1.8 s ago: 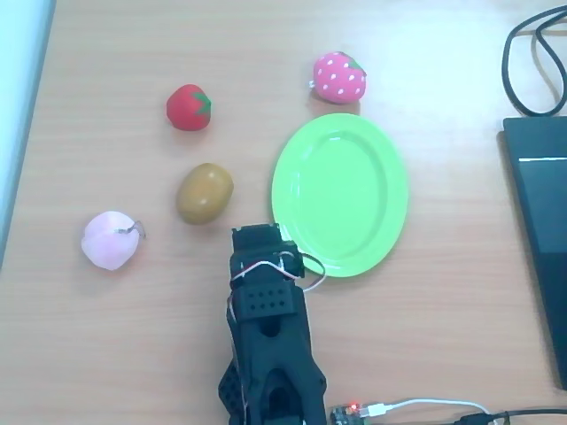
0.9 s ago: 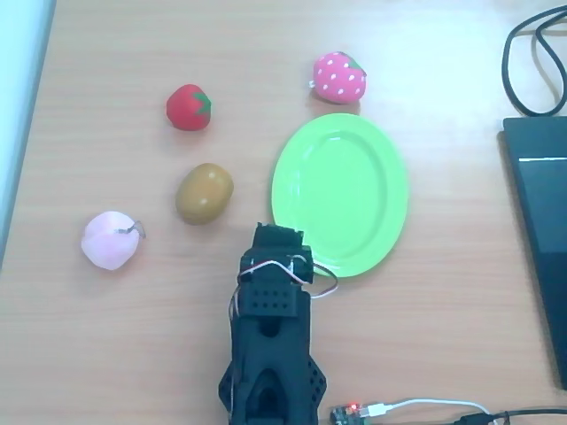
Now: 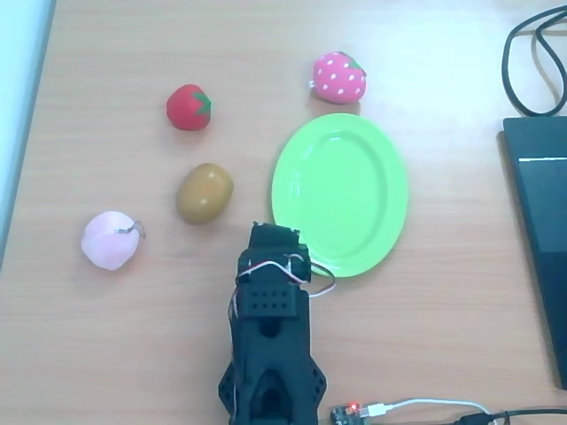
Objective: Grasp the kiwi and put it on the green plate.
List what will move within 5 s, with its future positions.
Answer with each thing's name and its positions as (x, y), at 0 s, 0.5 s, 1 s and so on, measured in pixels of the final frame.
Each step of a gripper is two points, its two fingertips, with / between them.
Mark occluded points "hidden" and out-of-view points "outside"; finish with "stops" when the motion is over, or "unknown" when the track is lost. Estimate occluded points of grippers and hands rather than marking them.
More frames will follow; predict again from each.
gripper: (275, 266)/(275, 266) (266, 259)/(266, 259) (247, 233)/(247, 233) (249, 234)/(245, 213) (250, 227)/(228, 159) (242, 221)/(214, 165) (242, 211)/(204, 160) (244, 217)/(196, 180) (246, 216)/(199, 183) (230, 221)/(181, 195) (229, 225)/(186, 204)

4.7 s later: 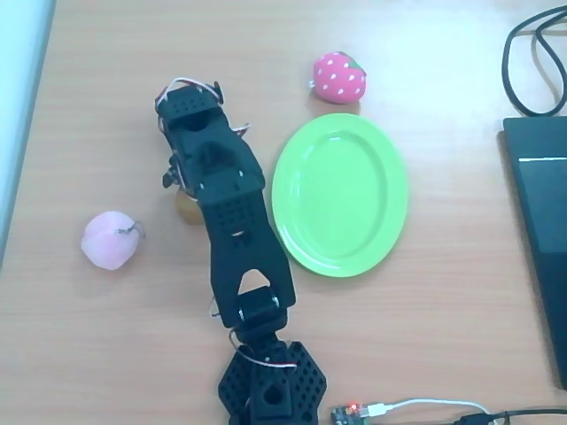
brown kiwi: (203, 193) hidden hidden hidden hidden (291, 167) (308, 171) (326, 176) (336, 179) stops
gripper: (228, 224)/(181, 200) (229, 228)/(195, 211) (232, 224)/(203, 208) (239, 204)/(211, 183) (265, 190)/(241, 164) (302, 200)/(286, 168) (327, 219)/(317, 185) (330, 217)/(321, 185) (329, 215)/(317, 177) (320, 209)/(307, 170) (285, 220)/(273, 182)

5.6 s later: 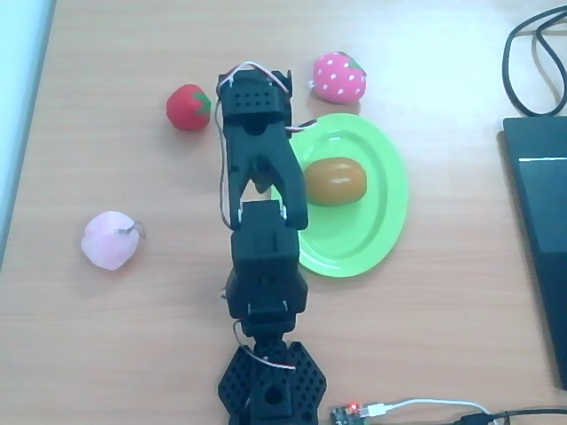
gripper: (265, 200)/(262, 193) (259, 181)/(259, 180) (250, 172)/(250, 172) (255, 207)/(254, 205) (263, 218)/(262, 218) (257, 216)/(257, 215) (247, 232)/(247, 232) (251, 266)/(251, 266) (249, 272)/(249, 272) stops

